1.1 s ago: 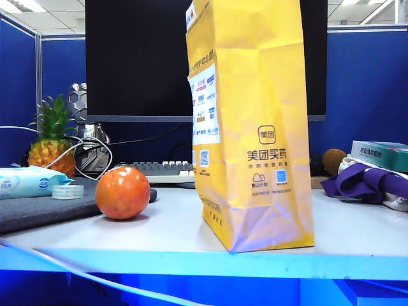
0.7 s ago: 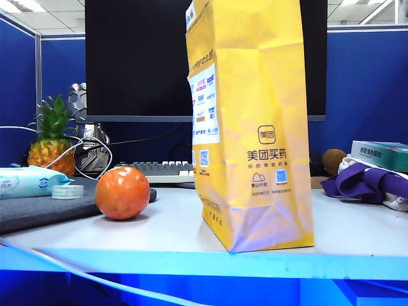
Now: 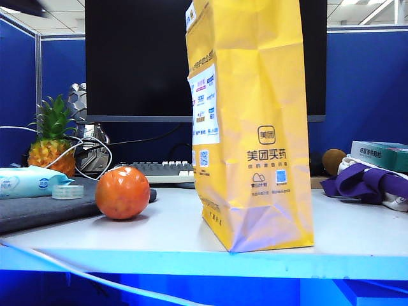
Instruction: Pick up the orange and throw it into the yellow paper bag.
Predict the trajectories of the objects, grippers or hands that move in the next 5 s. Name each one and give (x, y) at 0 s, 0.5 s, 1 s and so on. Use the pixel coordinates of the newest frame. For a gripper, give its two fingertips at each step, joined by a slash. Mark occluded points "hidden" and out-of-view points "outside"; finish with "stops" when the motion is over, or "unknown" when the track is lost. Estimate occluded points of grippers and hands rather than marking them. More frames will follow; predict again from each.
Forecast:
orange: (122, 193) (122, 193) (122, 193) (122, 193) (118, 194) (121, 187) (126, 176) hidden hidden hidden hidden
robot's left gripper: outside/(37, 19) (77, 70)/(109, 59) (94, 130)/(125, 126) (123, 166)/(154, 164) (115, 181)/(146, 190) (105, 190)/(136, 200) (123, 160)/(142, 165) outside outside outside outside

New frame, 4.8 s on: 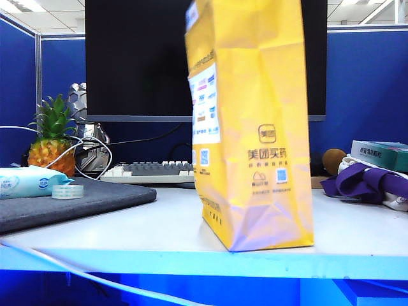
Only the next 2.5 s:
robot's right gripper: outside outside outside outside (397, 9)/outside (397, 19)/outside

